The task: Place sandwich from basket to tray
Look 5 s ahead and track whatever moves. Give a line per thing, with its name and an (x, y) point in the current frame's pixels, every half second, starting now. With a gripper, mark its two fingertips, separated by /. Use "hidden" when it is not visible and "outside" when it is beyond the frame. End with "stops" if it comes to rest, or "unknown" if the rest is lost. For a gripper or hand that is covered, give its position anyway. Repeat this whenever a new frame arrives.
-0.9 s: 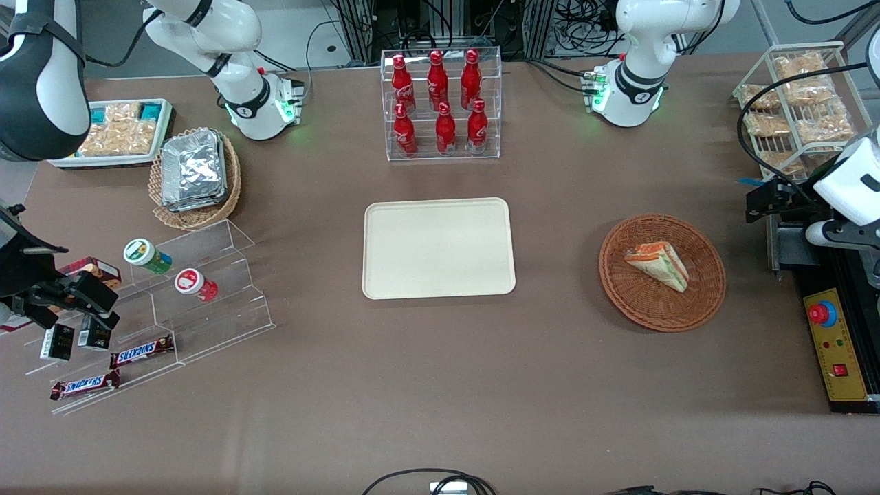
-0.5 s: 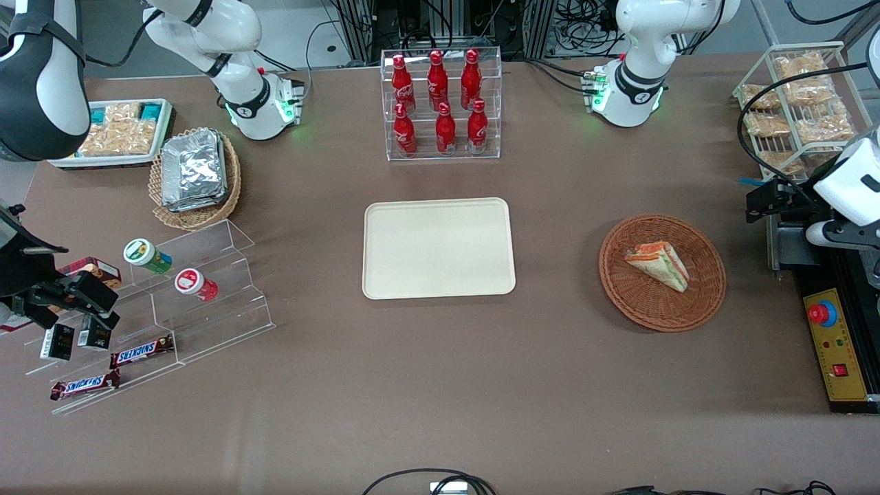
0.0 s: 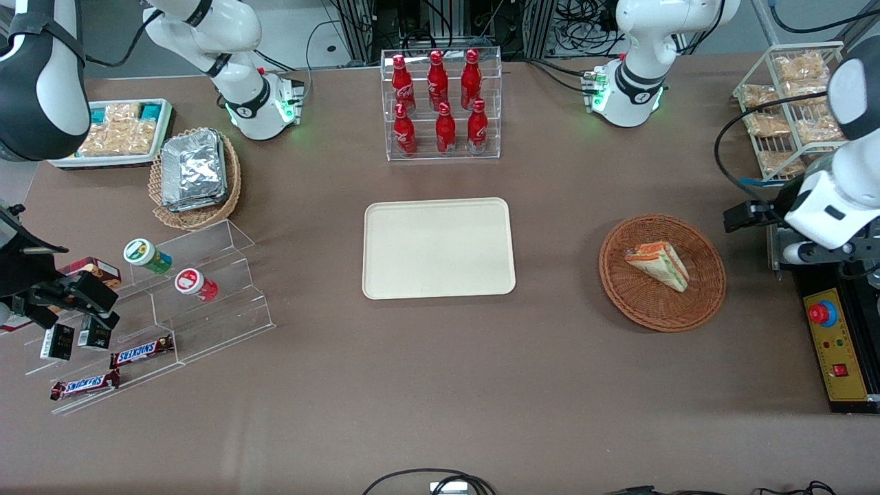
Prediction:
wrapped triangular sandwich: (660, 264) (660, 264) (660, 264) (660, 264) (660, 264) (664, 262) (667, 260) (656, 260) (606, 256) (553, 248) (507, 239)
gripper: (730, 227)/(782, 223) (691, 235)/(731, 220) (675, 246)/(706, 225) (662, 261)/(688, 237) (653, 267)/(676, 243) (655, 264)/(666, 252) (664, 255)/(670, 249) (652, 253)/(658, 249) (597, 246)/(604, 244) (545, 231)/(552, 230) (497, 222)/(504, 223)

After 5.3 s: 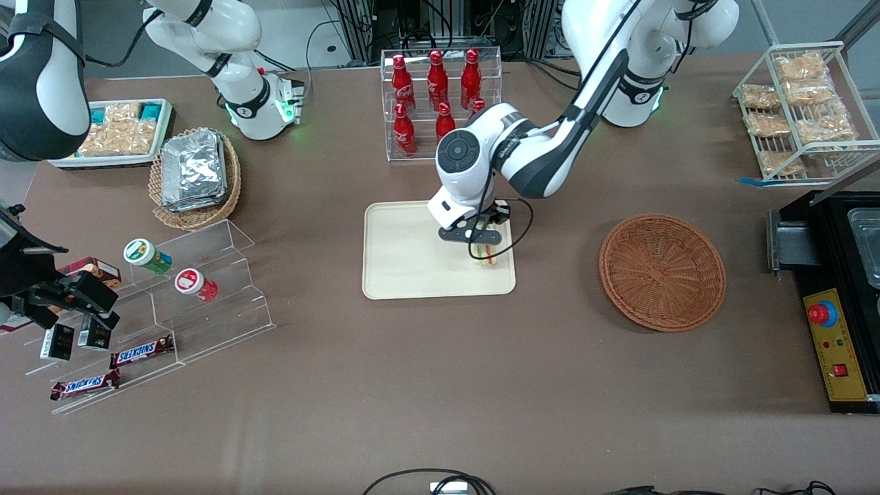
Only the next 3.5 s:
gripper: (482, 224)/(488, 224) (475, 228)/(481, 228) (473, 226)/(480, 227) (459, 232)/(489, 230) (504, 268)/(544, 255) (587, 290)/(629, 270) (685, 261)/(736, 247) (719, 230)/(777, 222)

